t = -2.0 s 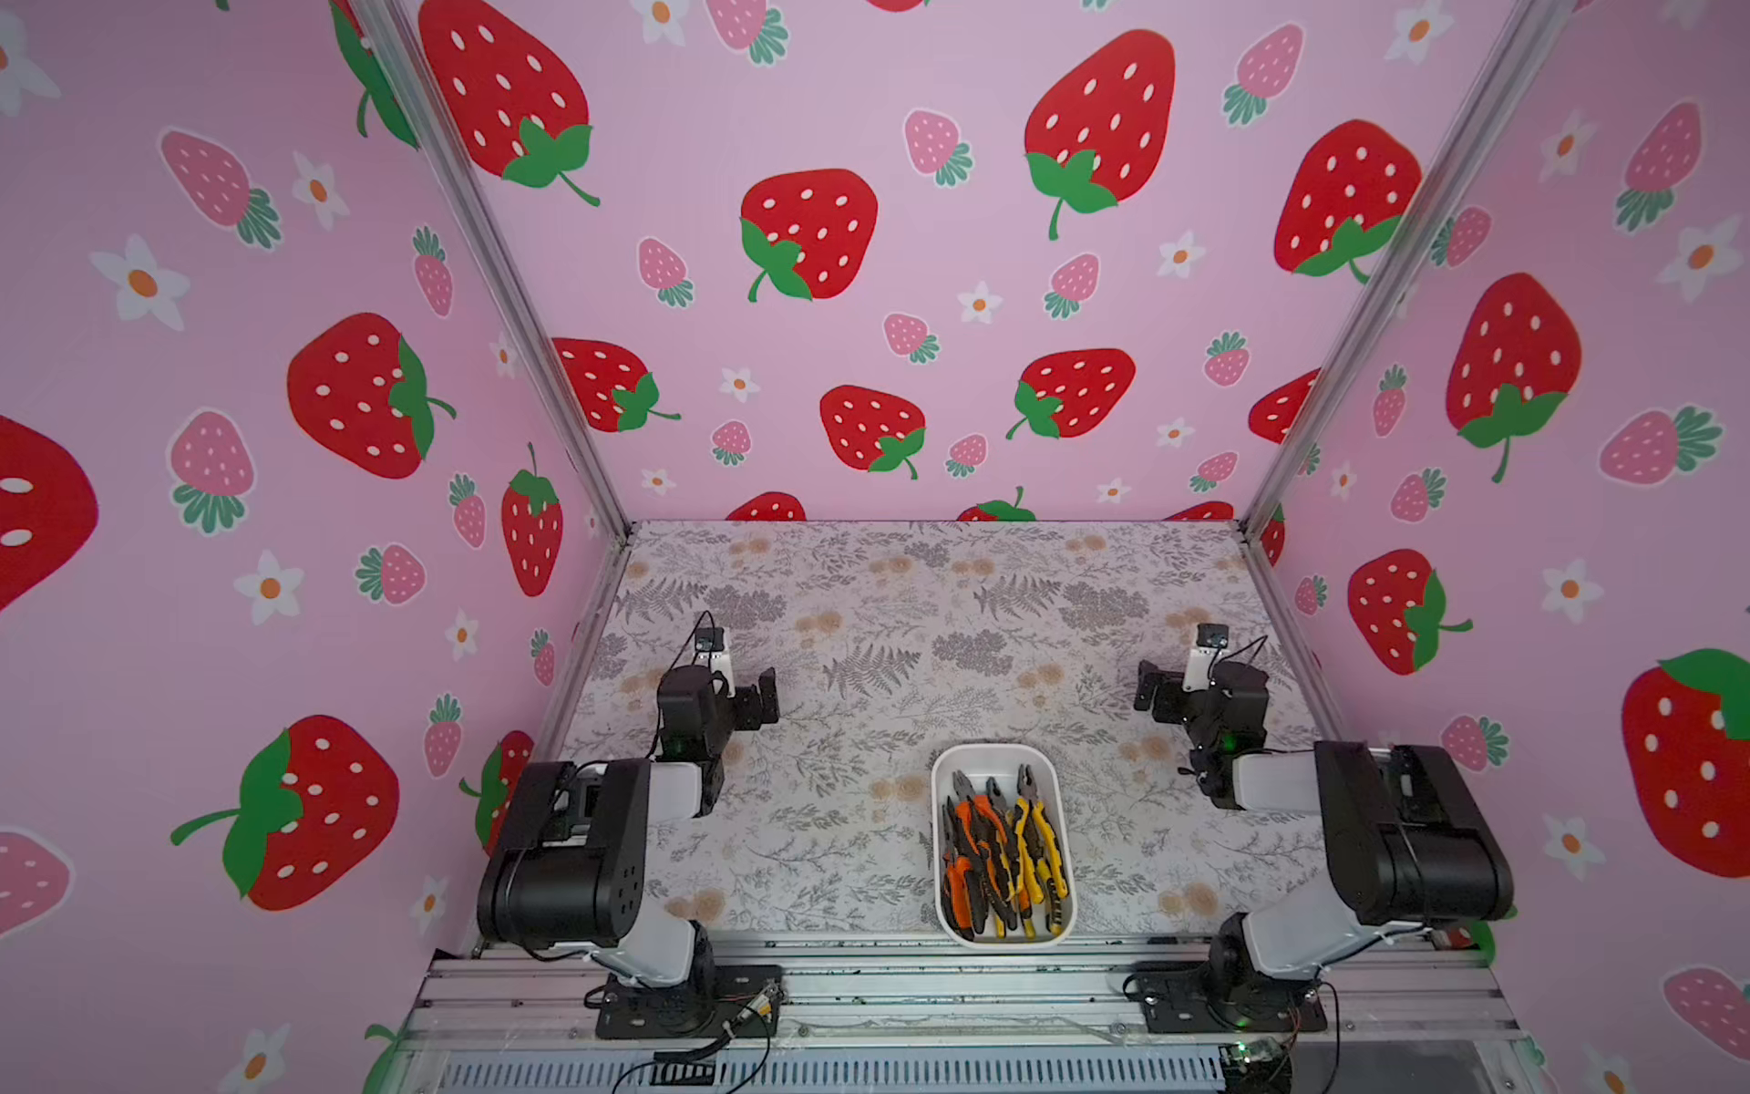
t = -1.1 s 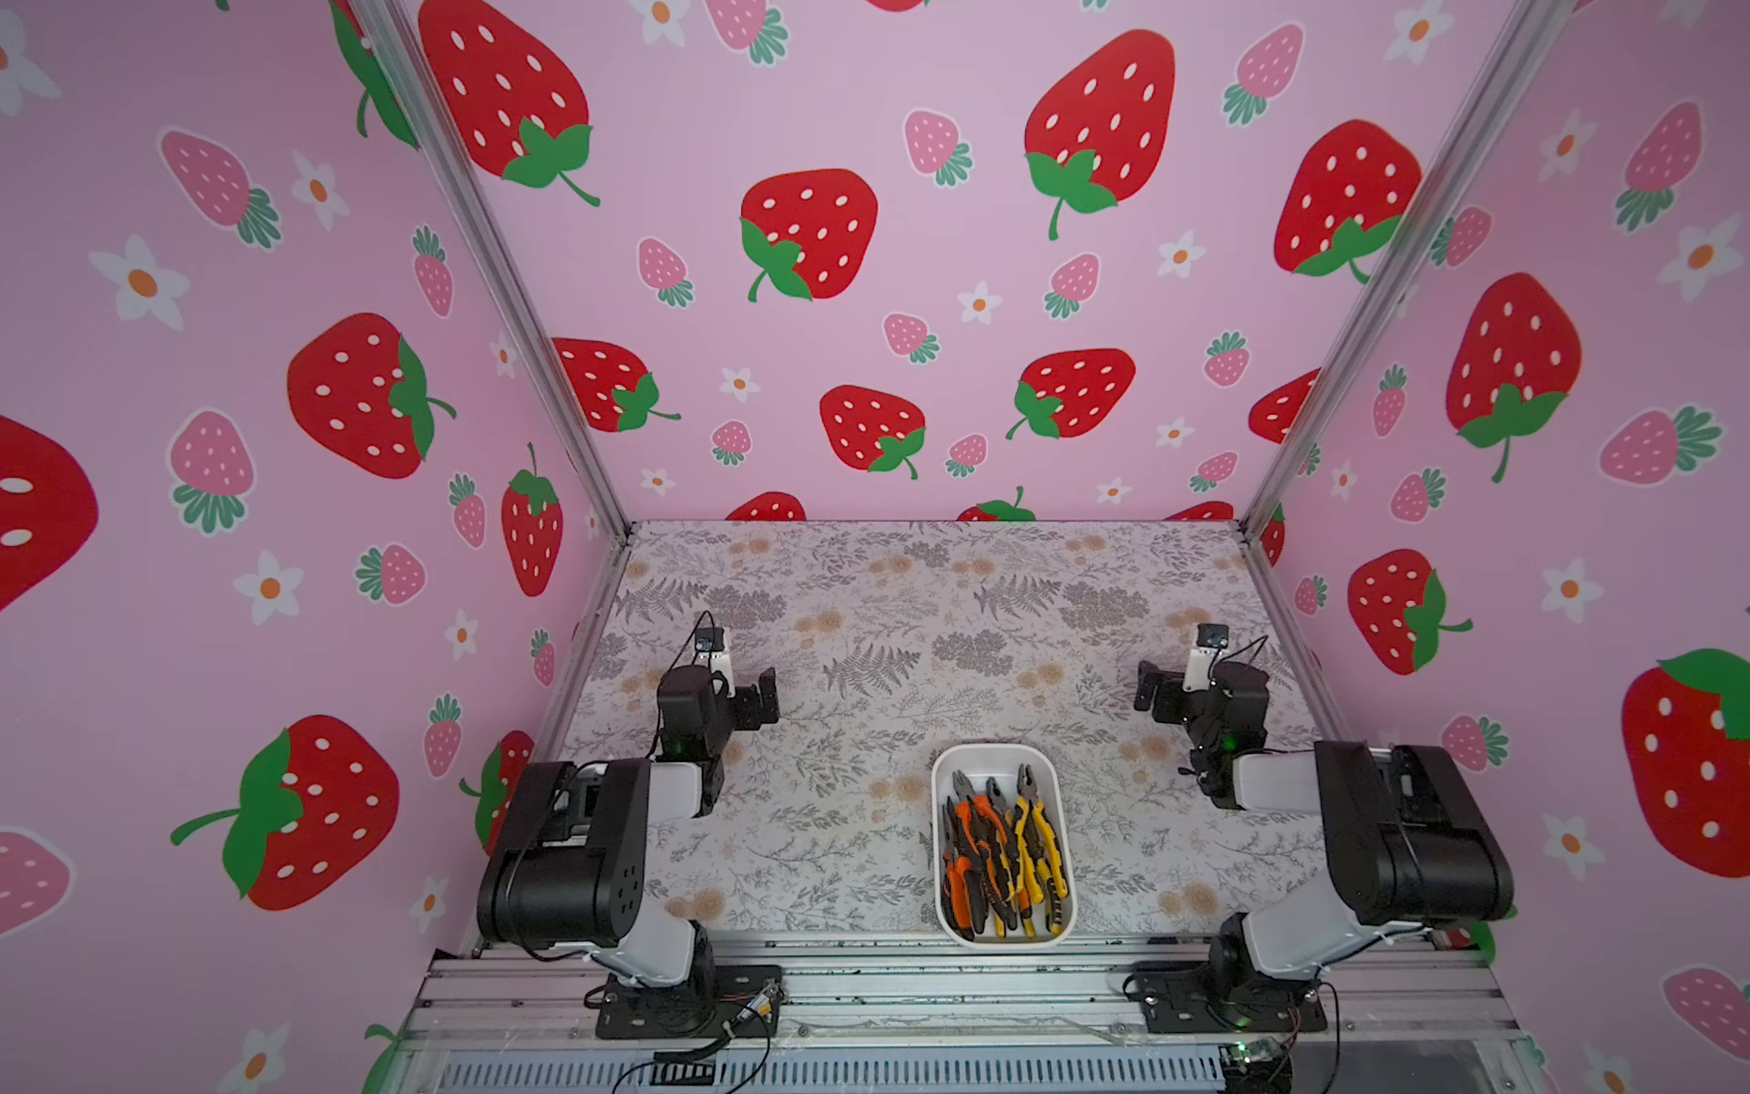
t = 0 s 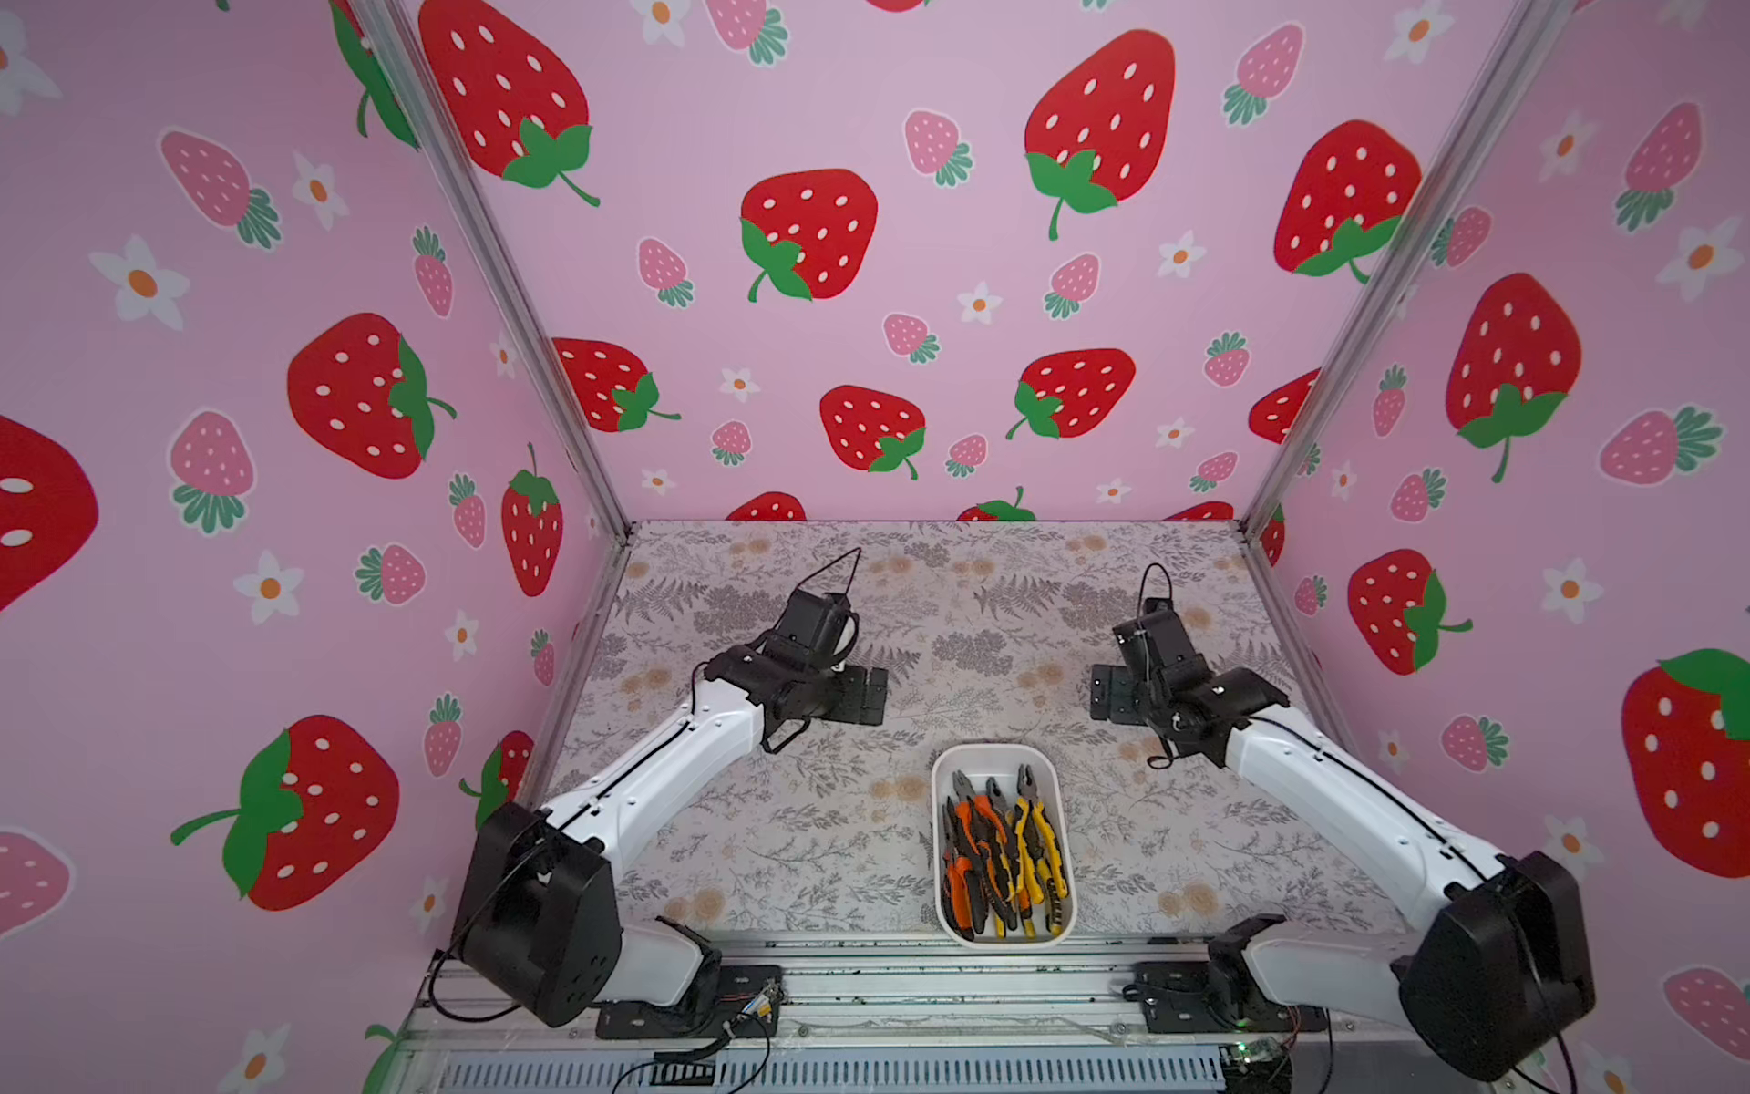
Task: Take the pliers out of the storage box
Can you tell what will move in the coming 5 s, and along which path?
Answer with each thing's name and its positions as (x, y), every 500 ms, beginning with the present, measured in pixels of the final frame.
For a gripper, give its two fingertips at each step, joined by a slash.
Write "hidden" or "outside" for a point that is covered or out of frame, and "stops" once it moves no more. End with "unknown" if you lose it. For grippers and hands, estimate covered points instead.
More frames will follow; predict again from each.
white storage box of tools: (1003, 842) (1003, 842) (1003, 842) (1003, 842) (1003, 842) (1003, 842) (1002, 842) (988, 837) (936, 784) (865, 701) (823, 648)
orange and black pliers: (990, 848) (990, 848) (990, 848) (990, 848) (990, 848) (990, 848) (990, 848) (977, 843) (925, 788) (854, 702) (813, 648)
robot's left gripper: (820, 690)/(886, 698) (854, 763)/(922, 763) (861, 788)/(928, 790) (872, 778)/(939, 777) (885, 790)/(943, 789) (908, 786)/(940, 786) (924, 787)/(937, 787) (931, 785)/(935, 785) (842, 709)/(846, 709) (809, 638)/(813, 638) (779, 605)/(783, 605)
robot's right gripper: (1102, 687)/(1177, 693) (1103, 725)/(1177, 738) (1102, 741)/(1175, 751) (1091, 744)/(1162, 753) (1088, 737)/(1160, 747) (1088, 740)/(1159, 749) (1088, 738)/(1158, 748) (1086, 741)/(1157, 750) (1082, 741)/(1152, 749) (1071, 752)/(1139, 758) (1064, 754)/(1131, 759)

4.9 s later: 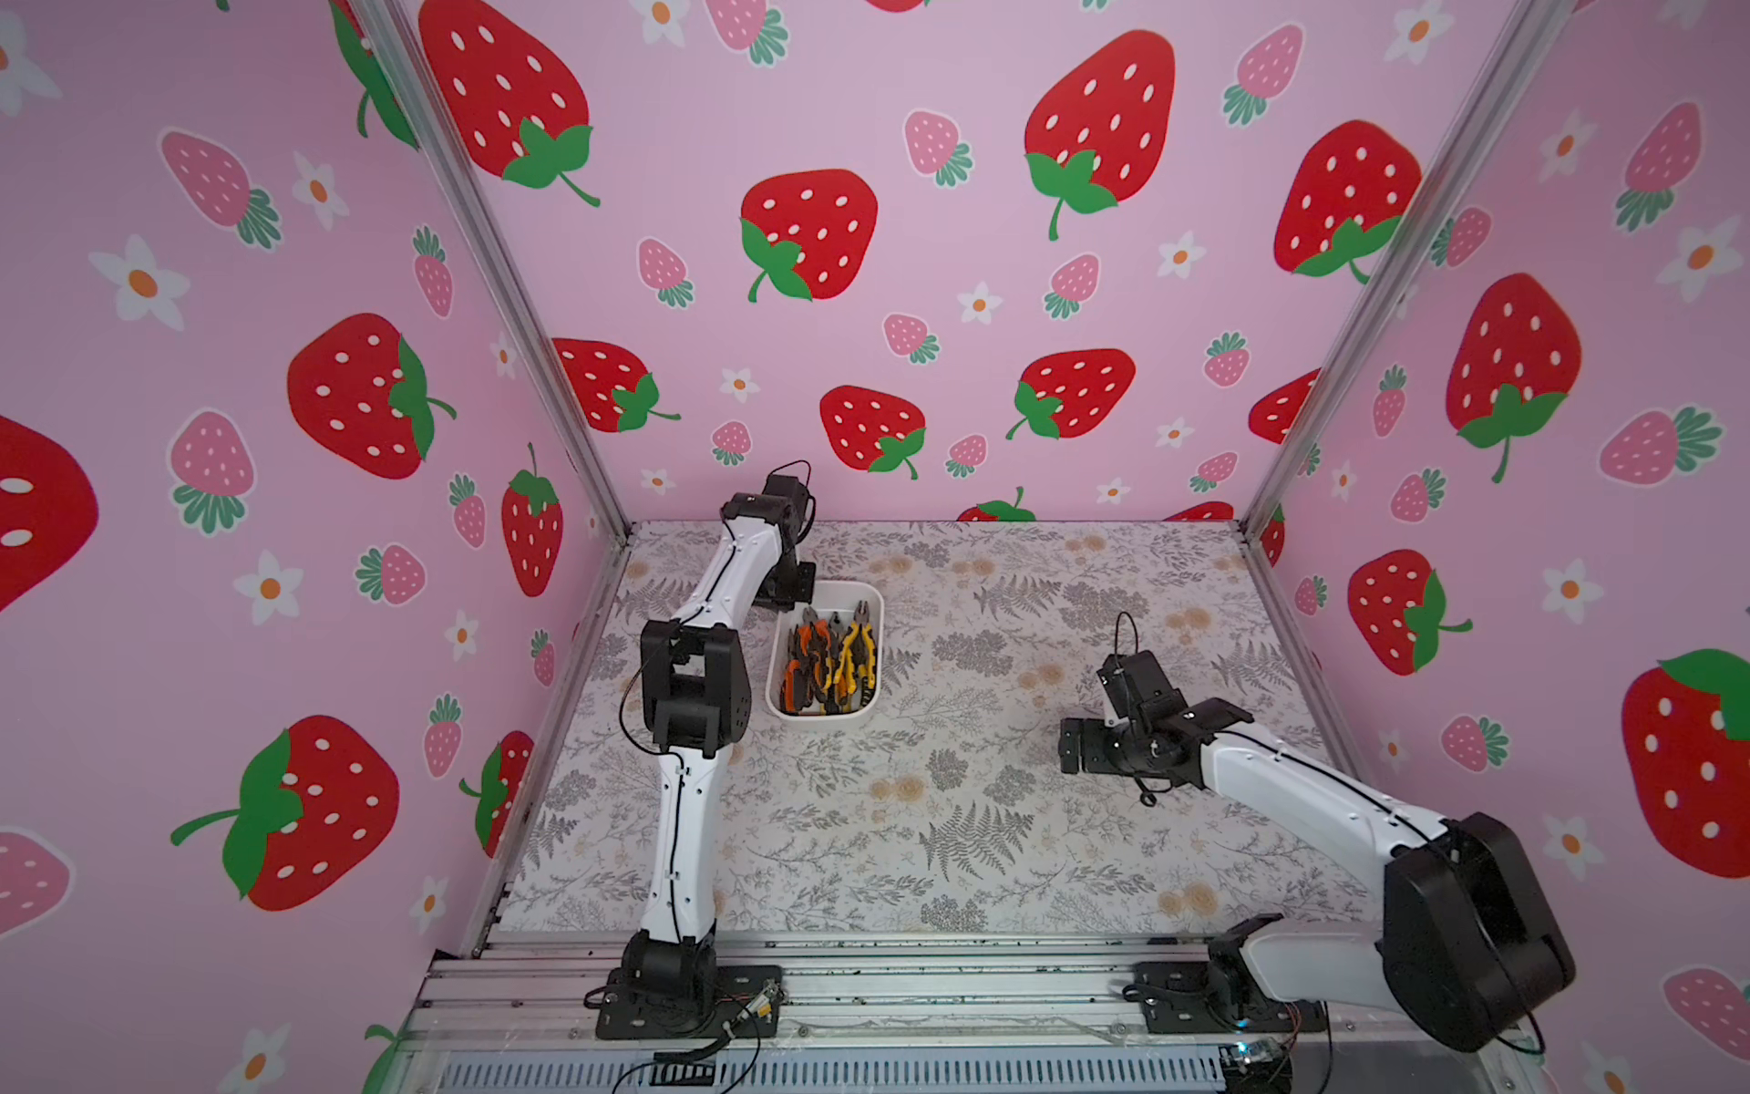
robot's left gripper: (784, 607)/(788, 608) (773, 593)/(777, 593) (763, 568)/(787, 569) (756, 548)/(787, 543) (767, 697)/(799, 686) stops
robot's right gripper: (1065, 753)/(1132, 757) (1062, 754)/(1129, 758) (1060, 753)/(1126, 756) (1060, 746)/(1127, 750) (973, 643)/(1035, 637) (851, 624)/(880, 613) (811, 628)/(838, 611) (804, 633)/(826, 618) (804, 632)/(822, 621) (811, 624)/(822, 618) (817, 616)/(825, 612)

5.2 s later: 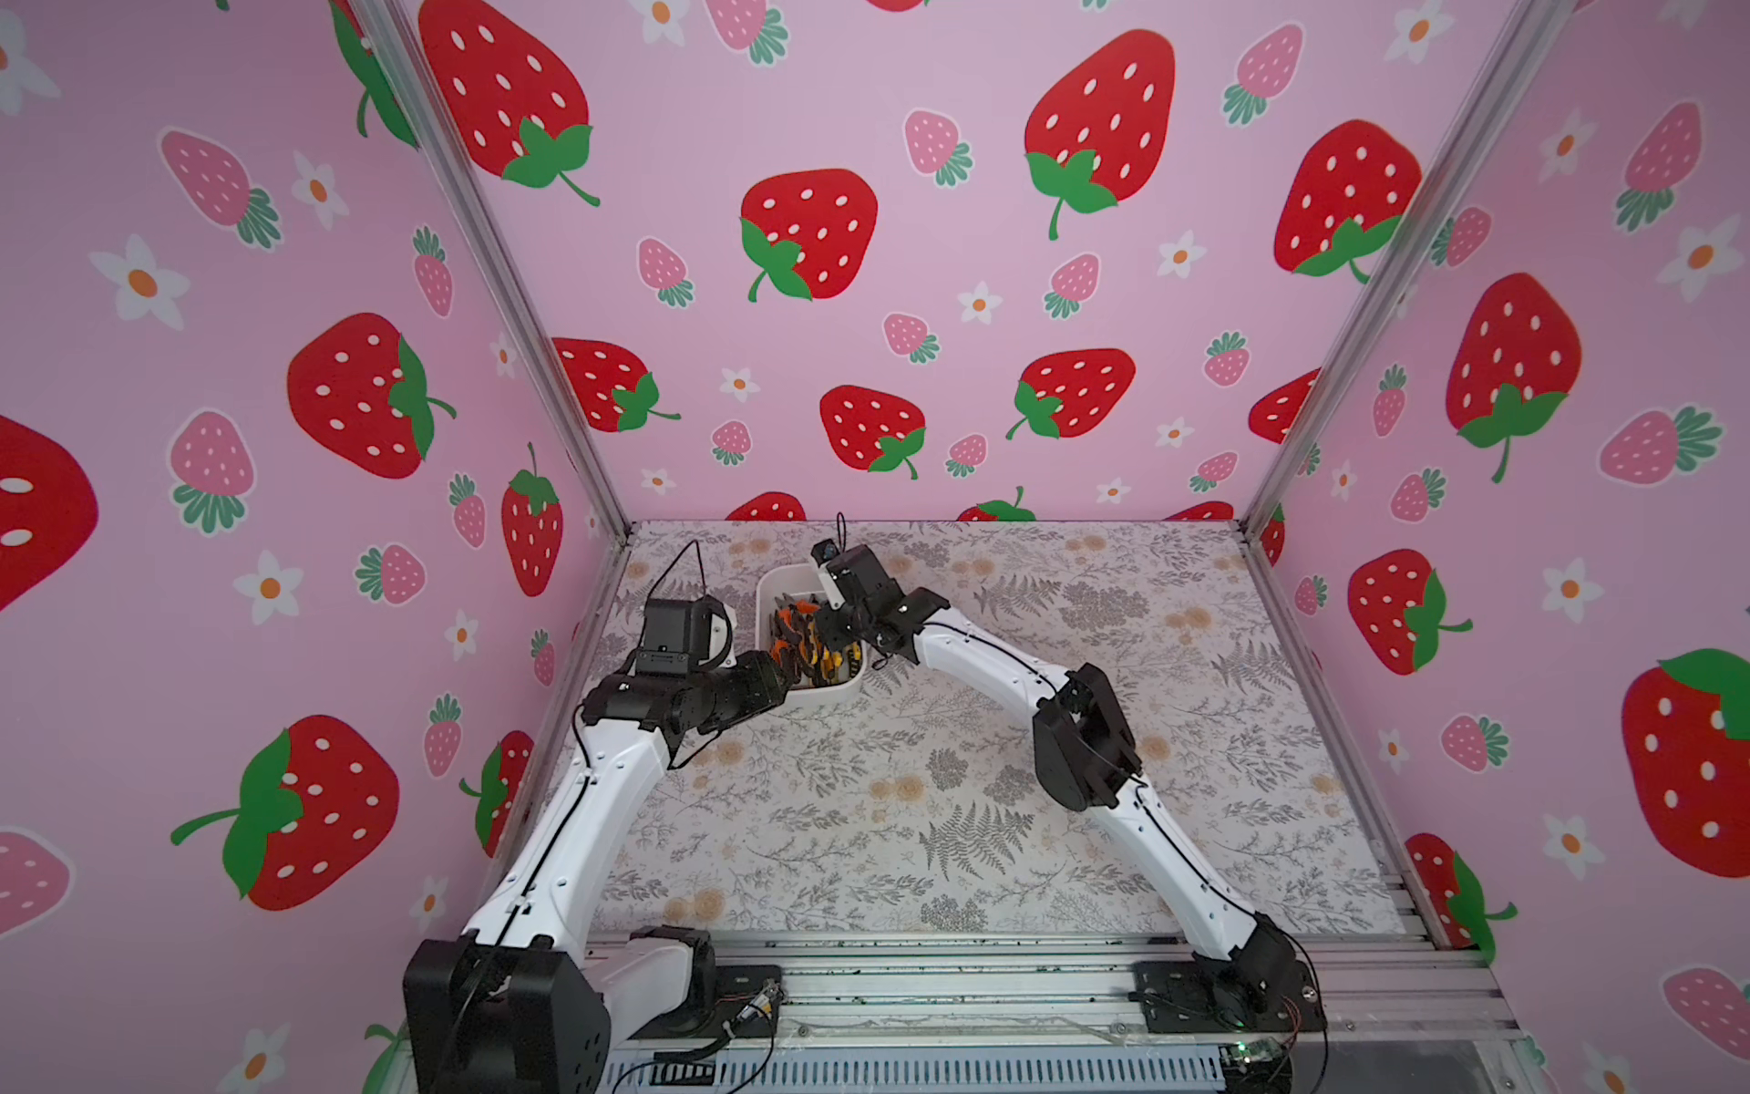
orange and black pliers: (807, 626) (827, 605) (844, 599) (854, 611) (857, 618) (860, 626) (868, 629) (882, 636) (901, 670) (920, 704) (931, 702)
robot's left gripper: (760, 694)/(791, 680) (772, 705)/(801, 688) (783, 655)/(812, 632) (812, 672)/(838, 655) (834, 664)/(851, 655) (835, 672)/(851, 664) (842, 677)/(851, 672) (843, 675)/(854, 673) (833, 698)/(845, 698) (869, 703)/(881, 708) (870, 688)/(881, 694)
robot's right gripper: (823, 614)/(831, 610) (848, 593)/(856, 589) (867, 607)/(876, 602) (876, 615)/(885, 611) (876, 632)/(884, 627) (881, 628)/(889, 622) (885, 633)/(893, 627) (910, 622)/(940, 610) (958, 595)/(999, 594) (927, 595)/(966, 600) (918, 607)/(947, 617)

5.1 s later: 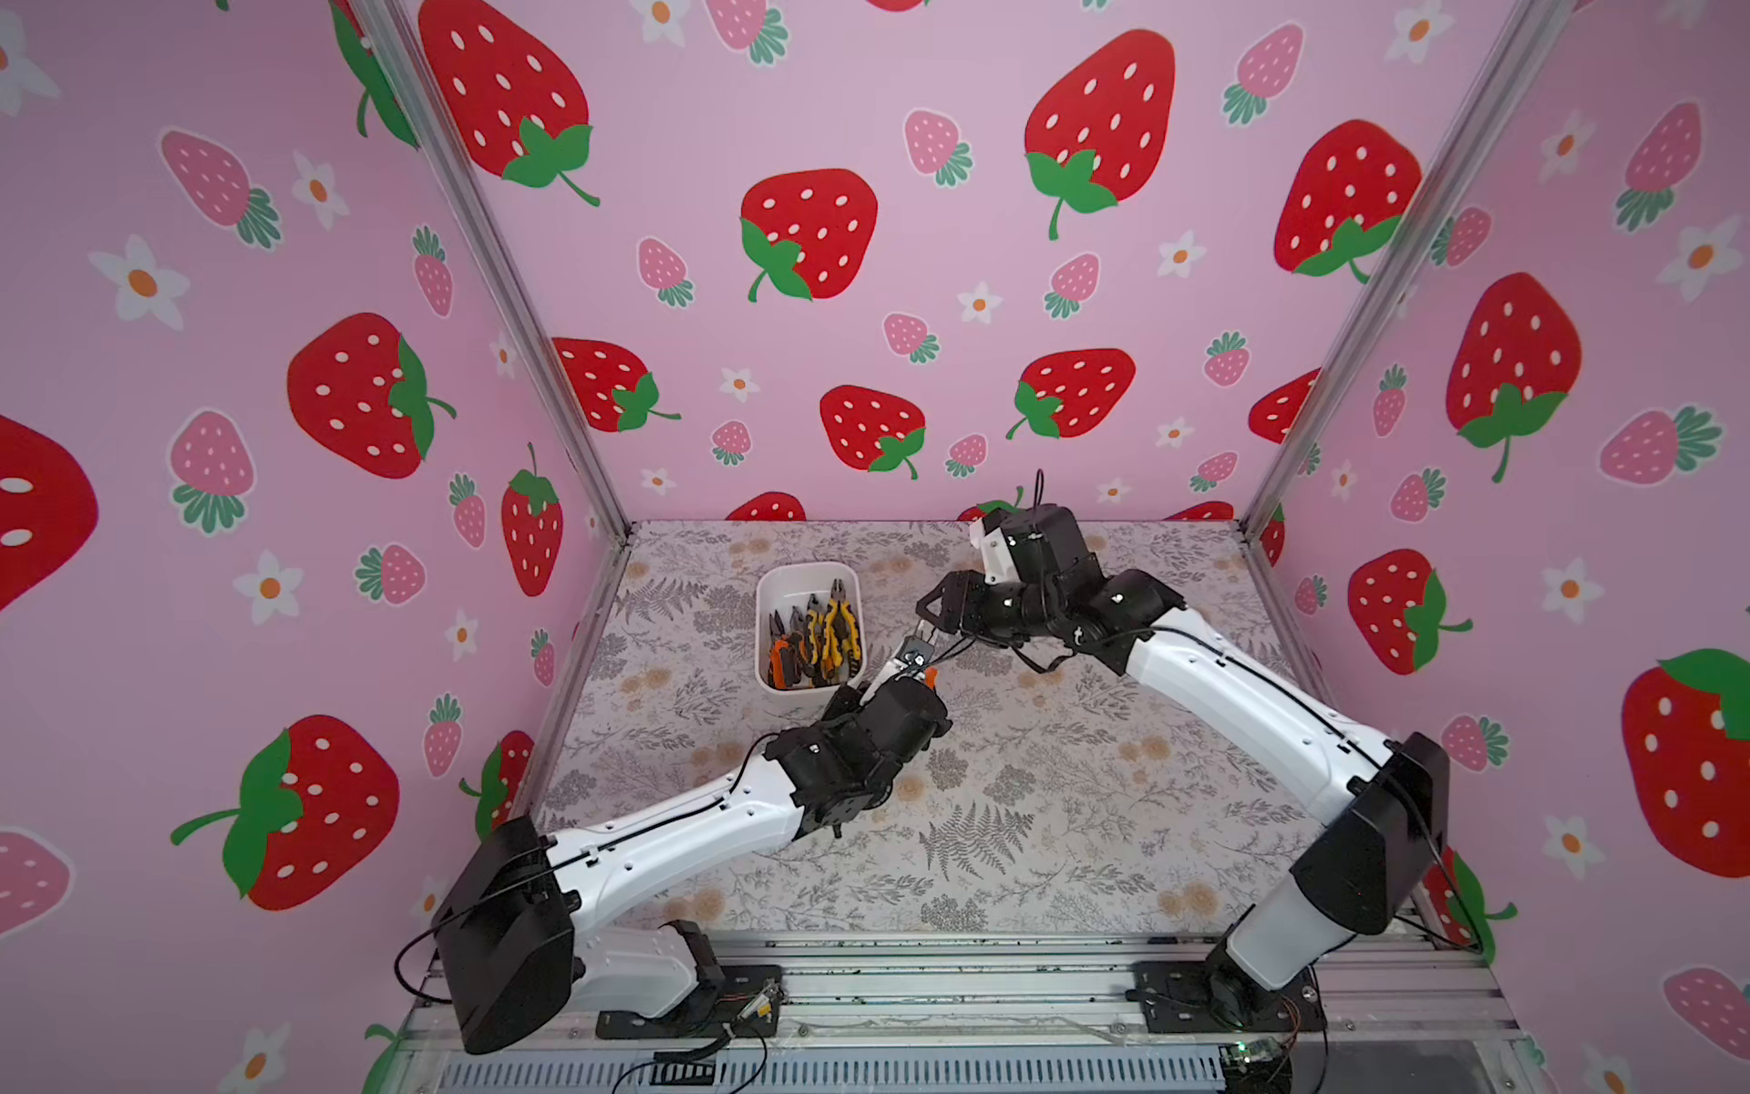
orange and black pliers: (932, 700) hidden (917, 693) (911, 689) hidden hidden hidden (1116, 596) (1113, 594) (1123, 602) (1133, 612)
robot's left gripper: (869, 686)/(880, 692) (862, 682)/(873, 688) (863, 683)/(874, 688) (869, 689)/(881, 694) (866, 681)/(878, 686) (862, 679)/(884, 688) (832, 658)/(896, 672) (860, 681)/(918, 699) (863, 681)/(916, 694) (875, 691)/(925, 705) (878, 692)/(927, 703)
robot's right gripper: (915, 608)/(944, 619) (904, 630)/(933, 641) (894, 628)/(921, 640) (889, 650)/(904, 656) (899, 642)/(921, 652) (909, 642)/(922, 648) (1033, 593)/(1047, 598) (1108, 550)/(1121, 551) (1108, 564)/(1120, 564) (1100, 565)/(1110, 562) (1122, 579)/(1132, 577)

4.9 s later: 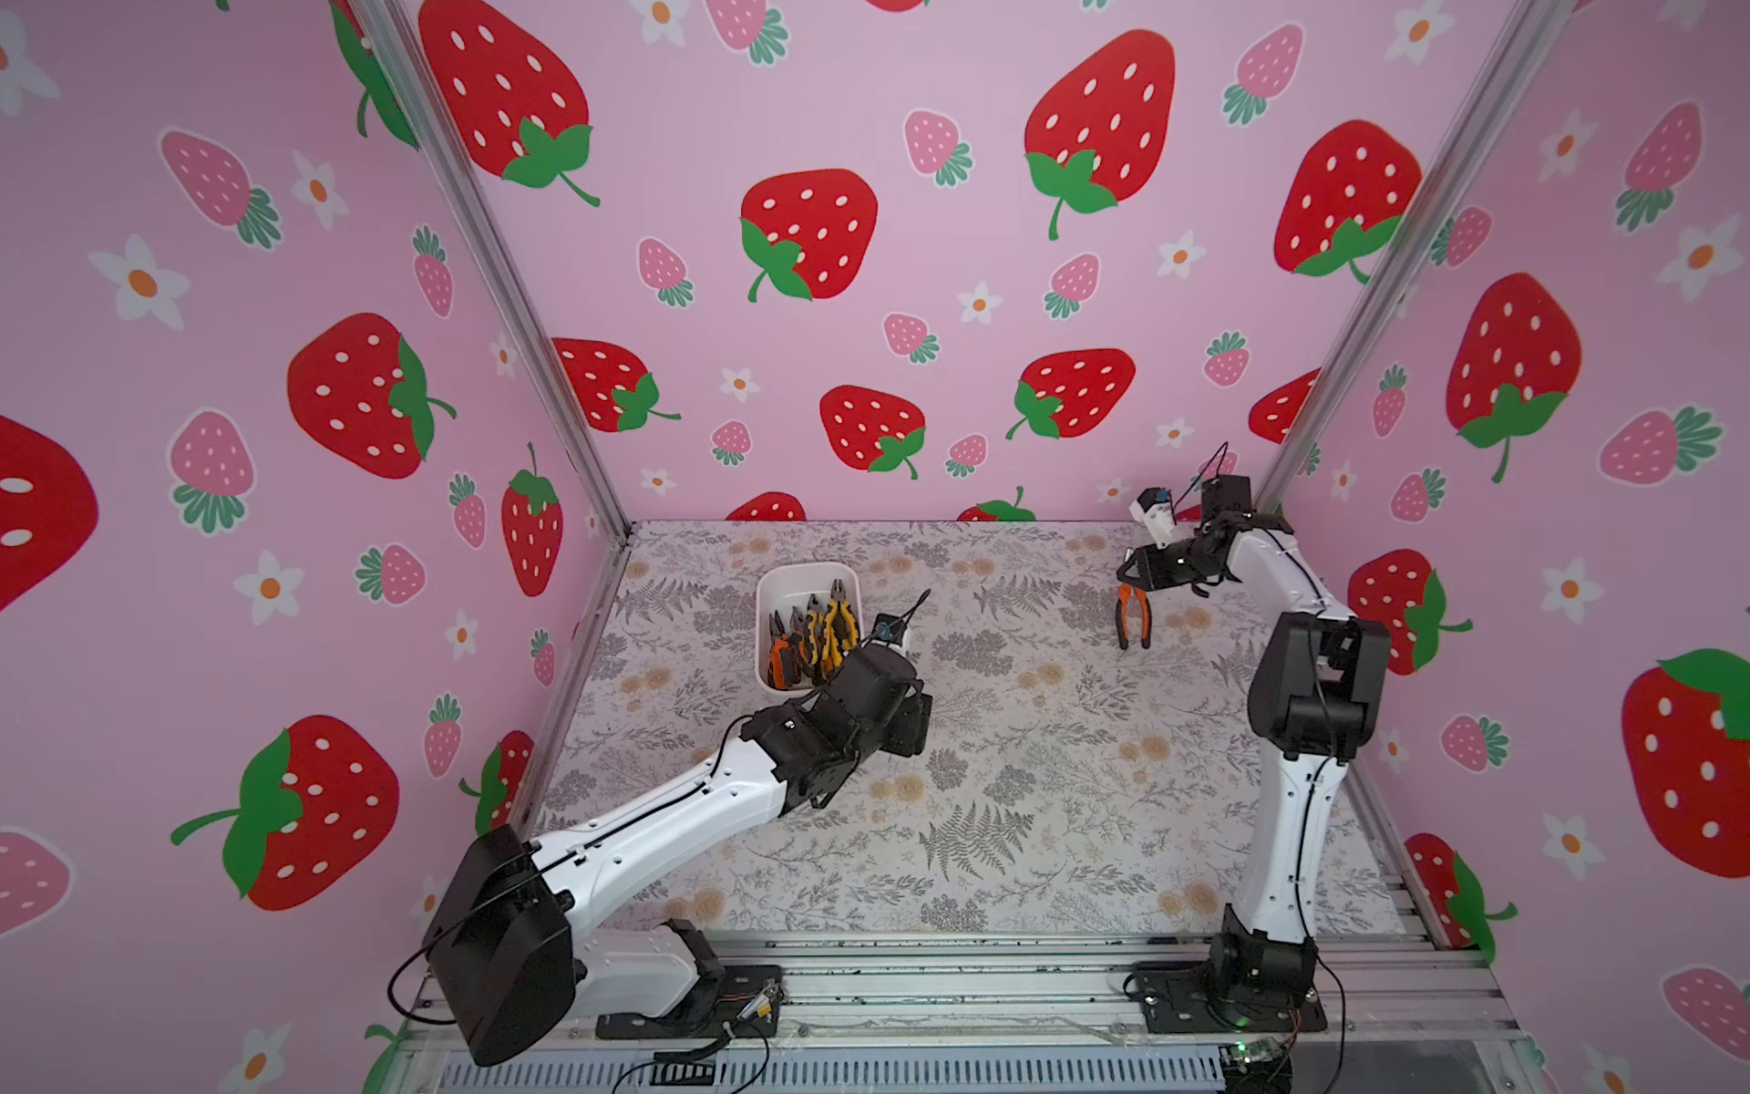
robot's right gripper: (1120, 575)/(1130, 573) (1122, 577)/(1132, 575) (1116, 582)/(1126, 581) (1119, 587)/(1129, 586) (1120, 590)/(1130, 589) (1107, 599)/(1116, 598) (1113, 606)/(1125, 606) stops

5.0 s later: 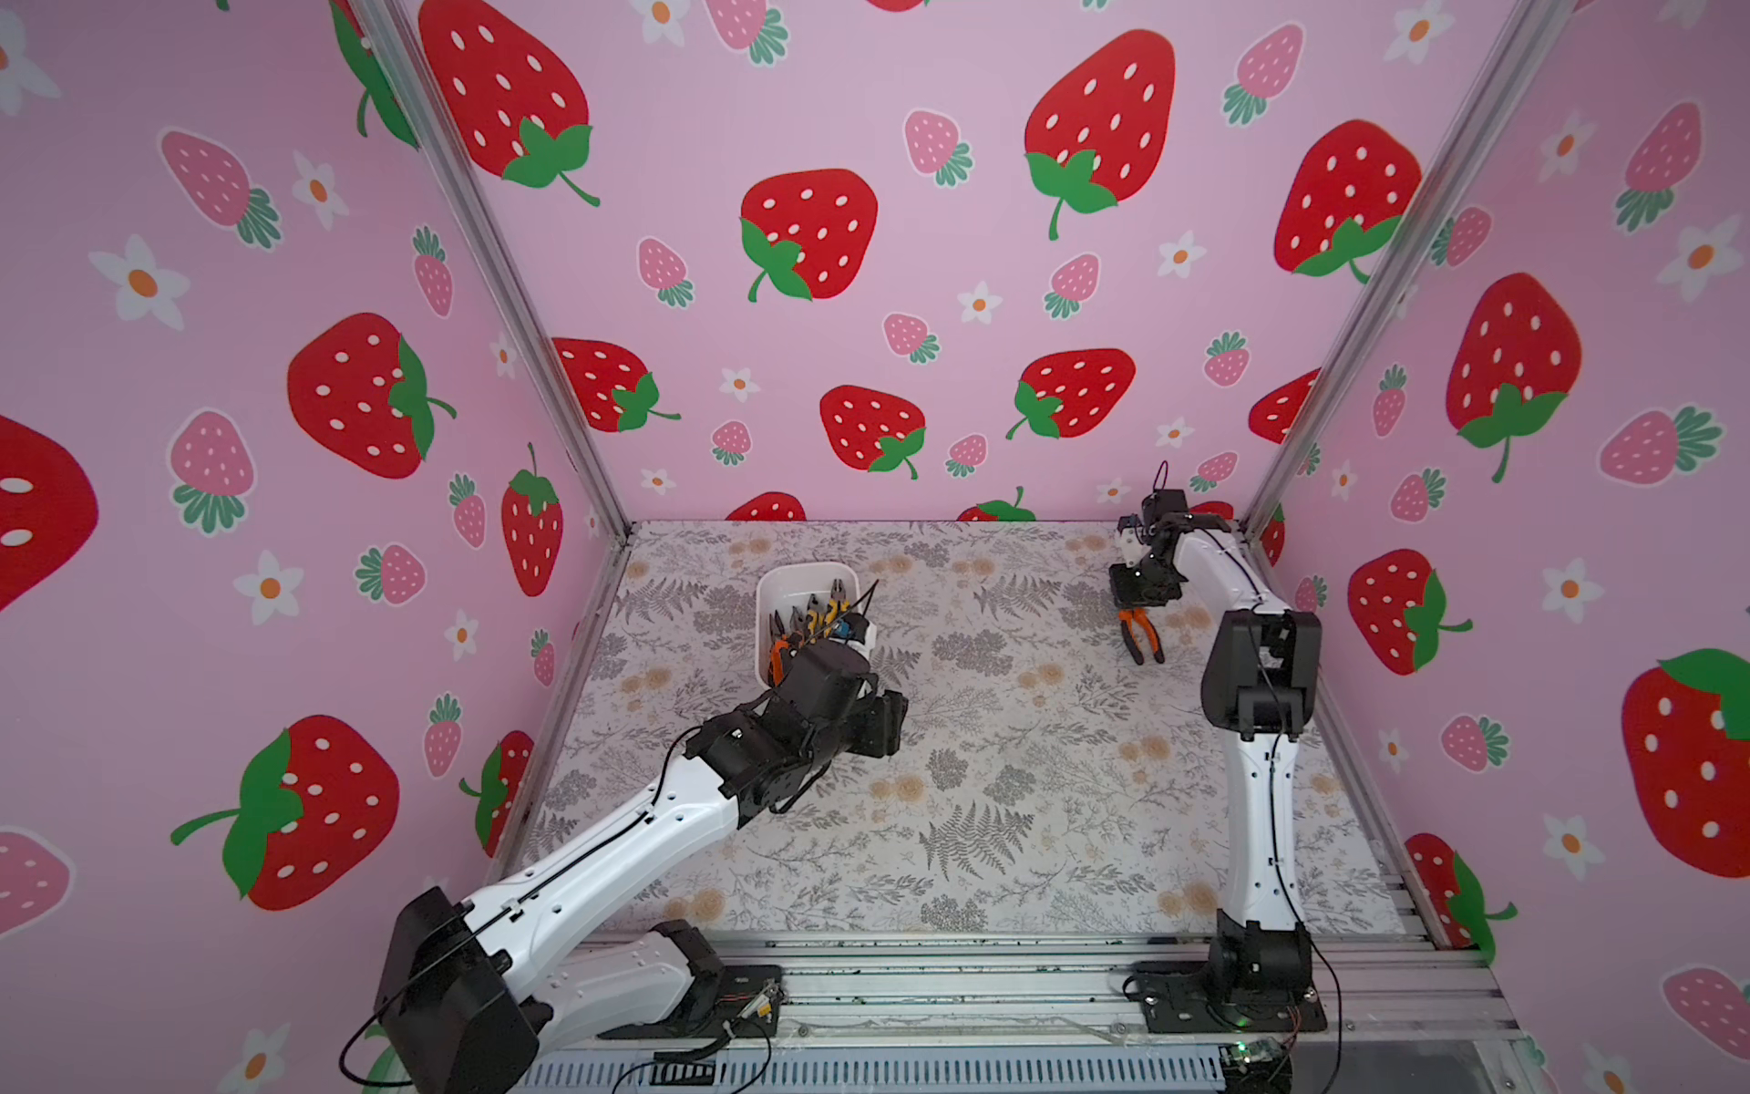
robot's left gripper: (857, 696)/(906, 705) (857, 696)/(906, 705) (857, 696)/(906, 705) (856, 702)/(906, 710) (836, 656)/(887, 657) (792, 622)/(838, 616) (799, 645)/(837, 638) (812, 641)/(840, 637) (813, 640)/(830, 639) (818, 637)/(843, 638) (819, 637)/(852, 638)
robot's right gripper: (1123, 609)/(1138, 607) (1124, 609)/(1141, 608) (1124, 608)/(1146, 607) (1125, 523)/(1193, 522) (1017, 703)/(1073, 712) (1011, 722)/(1055, 719) (1027, 712)/(1062, 712) stops

